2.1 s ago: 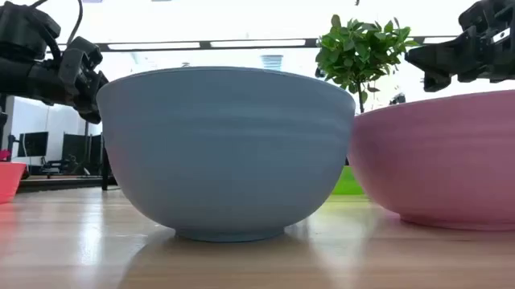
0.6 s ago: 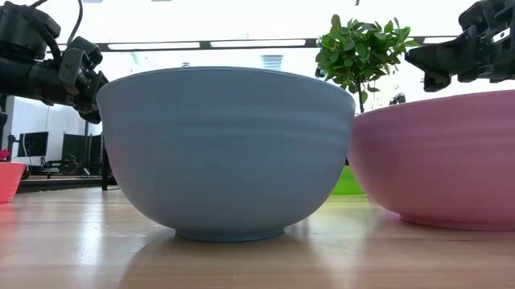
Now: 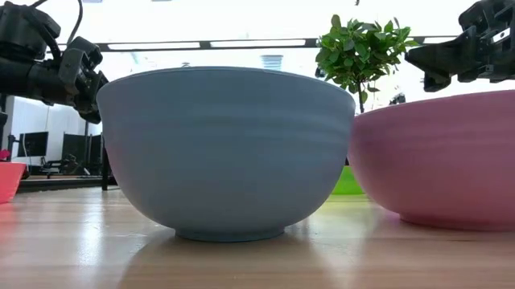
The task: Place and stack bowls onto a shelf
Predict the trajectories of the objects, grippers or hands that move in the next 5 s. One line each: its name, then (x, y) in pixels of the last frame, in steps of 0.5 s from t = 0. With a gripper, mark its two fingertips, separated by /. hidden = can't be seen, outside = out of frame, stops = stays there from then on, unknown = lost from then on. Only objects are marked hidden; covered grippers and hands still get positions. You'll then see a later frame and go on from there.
robot's left gripper: (143, 103)/(143, 103) (140, 35)/(140, 35) outside outside (188, 19)/(188, 19) (177, 31)/(177, 31) (174, 34)/(174, 34) outside stops
robot's right gripper: (406, 69)/(404, 70) (401, 60)/(400, 63) (400, 44)/(399, 47) (375, 47)/(374, 50) (348, 54)/(348, 56) (344, 66)/(343, 68) (350, 94)/(349, 96) (379, 94)/(376, 97) (378, 91)/(361, 103) (389, 115)/(368, 126) (390, 155)/(379, 159)

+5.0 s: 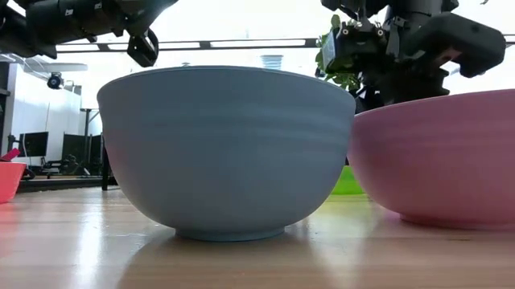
pink bowl: (475, 159) (398, 112) (320, 65) (243, 18) (204, 46) (201, 81) hidden hidden hidden hidden hidden
robot's right gripper: (390, 155)/(379, 159) (382, 125)/(382, 125) (277, 32)/(277, 32) (256, 32)/(256, 32) (218, 62)/(218, 62) (227, 86)/(227, 86) (236, 95)/(236, 95) (237, 101)/(238, 102) (232, 87)/(238, 91) (250, 87)/(251, 87) (234, 109)/(234, 109)

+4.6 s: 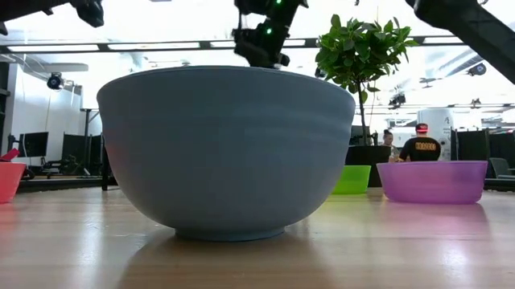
robot's left gripper: outside outside outside outside outside outside (154, 59)/(154, 59) (110, 105)/(110, 105) (34, 114)/(34, 114) (9, 134)/(17, 138) outside/(4, 186)
robot's right gripper: (251, 94)/(251, 94) (227, 107)/(227, 107) (219, 108)/(219, 108) (213, 55)/(213, 55) (259, 38)/(259, 38) (323, 20)/(323, 20) (340, 7)/(340, 7) (340, 11)/(340, 11) stops

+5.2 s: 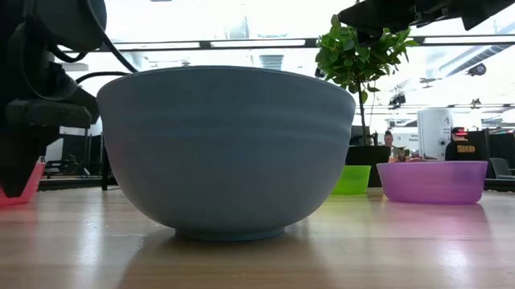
red bowl: (11, 184) (24, 177) (129, 98) (219, 61) hidden hidden hidden hidden hidden hidden hidden
robot's left gripper: (3, 190)/(13, 193) (9, 189)/(9, 189) (144, 70)/(144, 70) (231, 45)/(231, 45) (246, 83)/(246, 83) (248, 108)/(248, 108) (247, 106)/(249, 108) (243, 89)/(247, 92) (249, 97)/(250, 98) (257, 72)/(257, 72) (221, 17)/(221, 17)
robot's right gripper: (338, 16)/(338, 16) (337, 24)/(337, 24) (338, 27)/(338, 27) (339, 27)/(339, 27) (340, 29)/(340, 29) (340, 28)/(340, 28) (340, 28)/(340, 28) (340, 29)/(340, 29) (340, 29)/(340, 29) (340, 31)/(340, 31) (327, 39)/(327, 39)

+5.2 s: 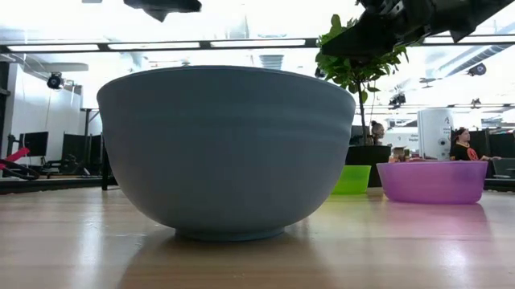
robot's left gripper: (196, 6)/(196, 6) (155, 1)/(155, 1) (150, 4)/(150, 4) (154, 14)/(154, 14) (154, 14)/(154, 14) (154, 13)/(154, 13) (154, 12)/(154, 12) (154, 11)/(154, 11) (155, 8)/(155, 8) (162, 23)/(162, 23) (163, 18)/(163, 18)
robot's right gripper: (321, 49)/(321, 49) (308, 39)/(308, 39) (307, 84)/(307, 84) (316, 138)/(317, 139) (316, 162)/(325, 161) (322, 188)/(331, 184) (330, 188)/(331, 188) (324, 158)/(324, 158) (292, 82)/(292, 83) (258, 25)/(258, 25) (244, 14)/(244, 14)

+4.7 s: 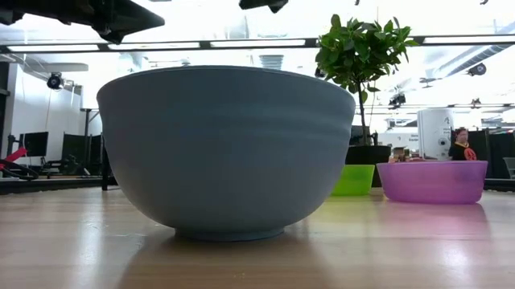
green bowl: (348, 180) (348, 180) (348, 180) (348, 180) (348, 180) (299, 124) (250, 68) hidden hidden hidden hidden
robot's left gripper: (162, 20)/(162, 20) (162, 17)/(162, 17) (159, 9)/(159, 9) (158, 6)/(158, 6) stops
robot's right gripper: (242, 6)/(242, 6) (250, 31)/(250, 31) (291, 77)/(292, 80) (328, 150)/(327, 150) (330, 180)/(331, 178) (310, 152)/(310, 152) (242, 46)/(242, 46) (233, 63)/(233, 63) (246, 96)/(246, 96) (248, 90)/(248, 90) (247, 90)/(247, 90)

